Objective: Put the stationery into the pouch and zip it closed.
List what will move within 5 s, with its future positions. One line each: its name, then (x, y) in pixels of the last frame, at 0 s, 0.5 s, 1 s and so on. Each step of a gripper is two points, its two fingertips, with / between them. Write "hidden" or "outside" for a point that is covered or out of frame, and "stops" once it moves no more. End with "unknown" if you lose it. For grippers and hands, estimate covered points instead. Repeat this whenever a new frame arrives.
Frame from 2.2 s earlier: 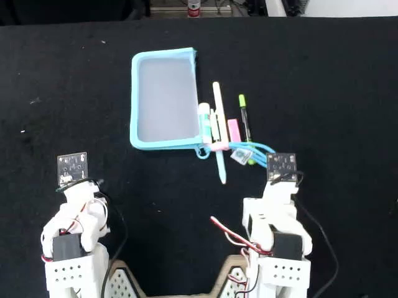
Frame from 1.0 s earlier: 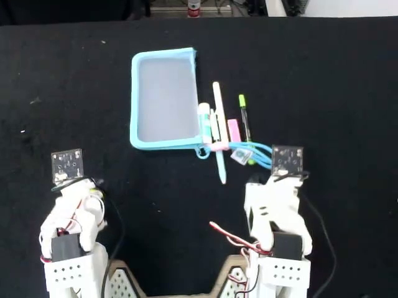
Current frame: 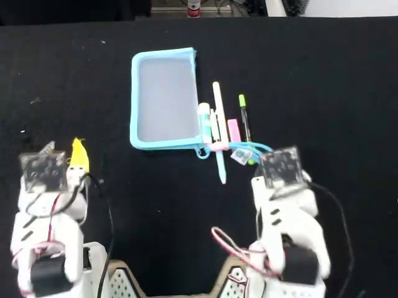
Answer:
blue mesh zipper pouch: (167, 101) (167, 101) (167, 101) (167, 101) (167, 101) (167, 101) (167, 101) (166, 106) (164, 114) (164, 119) (164, 119)
left gripper: (53, 142)/(76, 138) (39, 127)/(68, 122) (74, 137)/(98, 134) (96, 150)/(116, 147) (100, 153)/(118, 148) (103, 156)/(119, 149) (103, 156)/(119, 150) (104, 158)/(119, 151) (104, 160)/(119, 153) (98, 161)/(110, 154) (88, 161)/(98, 154)
right gripper: (264, 163)/(278, 160) (297, 138)/(315, 134) (246, 119)/(265, 113) (208, 120)/(224, 111) (209, 135)/(225, 125) (211, 151)/(226, 139) (216, 153)/(225, 144) (214, 159)/(220, 153) (209, 170)/(215, 165) (203, 181)/(212, 173) (197, 186)/(211, 174)

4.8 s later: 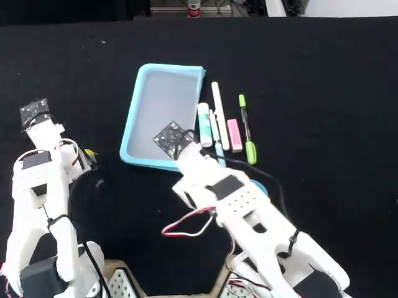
blue mesh zipper pouch: (164, 119) (164, 119) (164, 119) (166, 122) (167, 123) (167, 123) (166, 120) (163, 109) (160, 103) (156, 97) (151, 100)
left gripper: (88, 161)/(98, 154) (88, 161)/(98, 154) (90, 161)/(99, 154) (91, 161)/(100, 153) (91, 161)/(100, 153) (91, 161)/(100, 153) (96, 157)/(105, 149) (119, 142)/(127, 133) (130, 143)/(137, 134) (141, 144)/(146, 135) (143, 147)/(146, 138)
right gripper: (198, 186)/(213, 174) (195, 186)/(208, 174) (198, 184)/(207, 176) (201, 186)/(207, 180) (195, 182)/(207, 172) (196, 179)/(206, 170) (197, 170)/(202, 165) (193, 149)/(198, 145) (178, 130)/(182, 126) (162, 112)/(166, 107) (147, 107)/(151, 102)

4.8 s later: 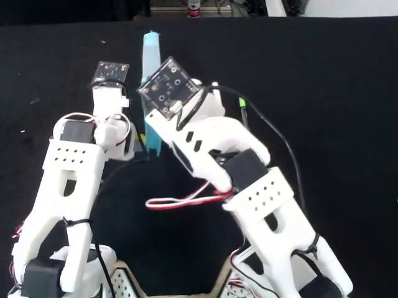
blue mesh zipper pouch: (152, 96) (148, 106) (144, 115) (140, 116) (142, 118) (142, 126) (144, 133) (142, 138) (141, 141) (139, 142) (137, 142)
left gripper: (145, 145)/(149, 137) (139, 151)/(142, 141) (130, 153)/(133, 140) (111, 134)/(113, 119) (121, 153)/(122, 141) (133, 159)/(135, 151) (136, 160)/(137, 151) (132, 158)/(133, 150) (127, 155)/(129, 146) (123, 152)/(125, 140) (119, 149)/(122, 134)
right gripper: (150, 106)/(154, 101) (142, 109)/(146, 104) (134, 112)/(139, 107) (131, 112)/(136, 106) (131, 112)/(135, 107) (135, 117)/(140, 109) (140, 127)/(147, 115) (136, 137)/(144, 124) (132, 143)/(140, 129) stops

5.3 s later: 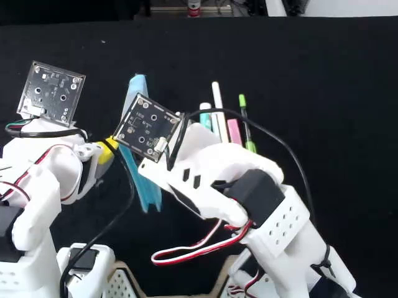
blue mesh zipper pouch: (137, 142) (139, 140) (142, 140) (142, 141) (143, 140) (143, 136) (140, 131) (140, 128) (137, 127) stops
left gripper: (119, 149)/(122, 134) (127, 151)/(131, 139) (128, 149)/(132, 137) (129, 145)/(133, 134) (130, 146)/(133, 138) (131, 147)/(135, 139) (130, 140)/(134, 131) (130, 129)/(133, 121) (124, 128)/(127, 121) (117, 127)/(120, 121) (116, 126)/(118, 120)
right gripper: (129, 143)/(138, 129) (132, 141)/(141, 128) (137, 150)/(147, 133) (141, 159)/(152, 141) (146, 157)/(158, 139) (148, 148)/(159, 131) (142, 136)/(153, 119) (144, 137)/(155, 119) (145, 136)/(155, 119) (141, 127)/(151, 111) (140, 118)/(150, 101)

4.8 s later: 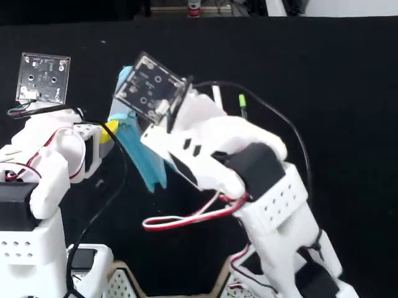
blue mesh zipper pouch: (136, 126) (135, 125) (136, 126) (136, 127) (136, 127) (137, 125) (138, 127) (147, 137) (147, 138) (144, 133) (145, 134)
left gripper: (116, 127)/(119, 121) (114, 124)/(116, 118) (114, 125)/(116, 119) (114, 125)/(116, 119) (114, 125)/(116, 119) (115, 125)/(117, 119) (120, 128)/(122, 122) (137, 145)/(140, 139) (137, 159)/(141, 154) (138, 155)/(141, 146) (143, 156)/(146, 148)
right gripper: (137, 118)/(148, 102) (144, 117)/(154, 101) (138, 142)/(152, 121) (132, 166)/(149, 141) (126, 171)/(142, 149) (143, 158)/(156, 141) (156, 146)/(164, 135) (156, 144)/(161, 138) stops

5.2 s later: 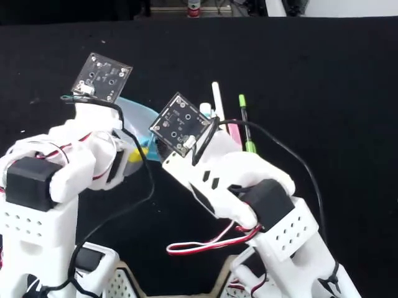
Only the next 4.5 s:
blue mesh zipper pouch: (146, 134) (149, 136) (142, 125) (136, 120) (138, 123) (140, 123) (141, 122) (141, 118) stops
left gripper: (145, 156)/(149, 148) (149, 157)/(152, 151) (140, 144)/(144, 138) (123, 133)/(126, 127) (106, 118)/(108, 113) (103, 108)/(105, 103) (102, 103)/(104, 97) (103, 103)/(105, 97) stops
right gripper: (156, 142)/(160, 136) (157, 142)/(161, 137) (158, 144)/(163, 138) (169, 146)/(174, 141) (199, 133)/(204, 128) (199, 120)/(204, 115) (199, 114)/(205, 110) (200, 115)/(206, 111) (205, 120)/(211, 116) (215, 125)/(221, 121)

